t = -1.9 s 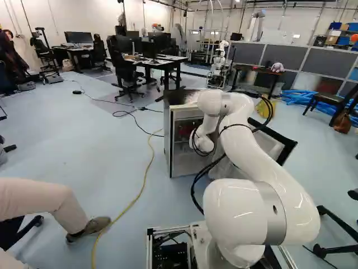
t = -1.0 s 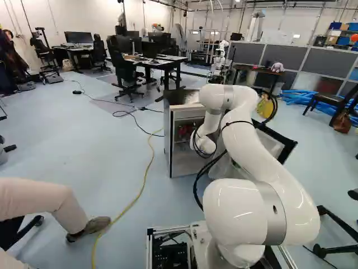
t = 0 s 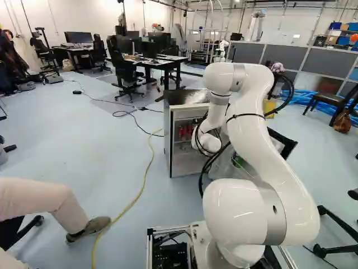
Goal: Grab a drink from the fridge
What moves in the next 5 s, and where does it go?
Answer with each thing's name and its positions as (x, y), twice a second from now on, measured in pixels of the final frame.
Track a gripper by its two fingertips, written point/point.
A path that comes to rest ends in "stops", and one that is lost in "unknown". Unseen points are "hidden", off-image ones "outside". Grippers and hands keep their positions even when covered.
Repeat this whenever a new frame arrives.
red soda can: hidden hidden hidden (199, 130) (199, 129) (200, 127) (200, 125) (201, 123) (201, 121) (202, 119) (202, 118)
robot's right gripper: (193, 132)/(198, 132) (194, 131)/(199, 131) (194, 130)/(200, 130) (195, 129)/(201, 129) (196, 127)/(202, 127) (197, 123)/(203, 123) (197, 120)/(204, 120) (198, 119)/(205, 118) (199, 117)/(206, 117) (199, 115)/(206, 114) (199, 112)/(206, 112)

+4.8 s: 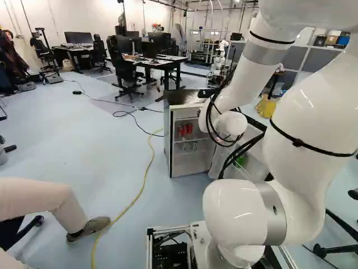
red soda can: (202, 118) hidden hidden hidden (203, 111) (203, 107) (202, 103) (202, 100) (201, 98) stops
robot's right gripper: (199, 113)/(206, 113) (199, 110)/(207, 110) (199, 112)/(206, 112) (199, 110)/(206, 110) (199, 106)/(207, 105) (199, 105)/(206, 105) (199, 103)/(205, 102) (198, 96)/(205, 95) (197, 94)/(204, 94) stops

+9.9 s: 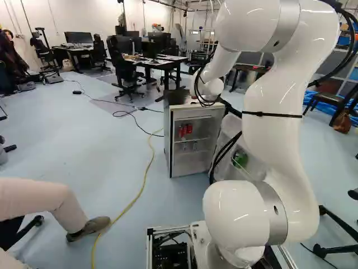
robot's right gripper: (192, 90)/(198, 89) (192, 91)/(197, 91) (192, 91)/(197, 91) (192, 91)/(197, 91) (191, 92)/(197, 91) (189, 92)/(200, 91) (186, 92)/(204, 91) (186, 93)/(204, 92) (186, 95)/(205, 94) (189, 98)/(208, 96) (194, 101)/(214, 99)

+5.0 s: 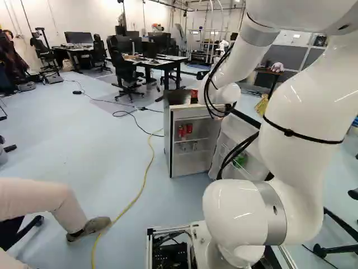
robot's right gripper: (194, 101)/(214, 99) (202, 102)/(224, 101) (213, 106)/(237, 107) (221, 109)/(246, 112) (226, 110)/(253, 114) (233, 103)/(260, 107) (242, 101)/(270, 106) (250, 104)/(278, 110) (257, 108)/(286, 115) (262, 110)/(291, 119) (258, 110)/(284, 122)

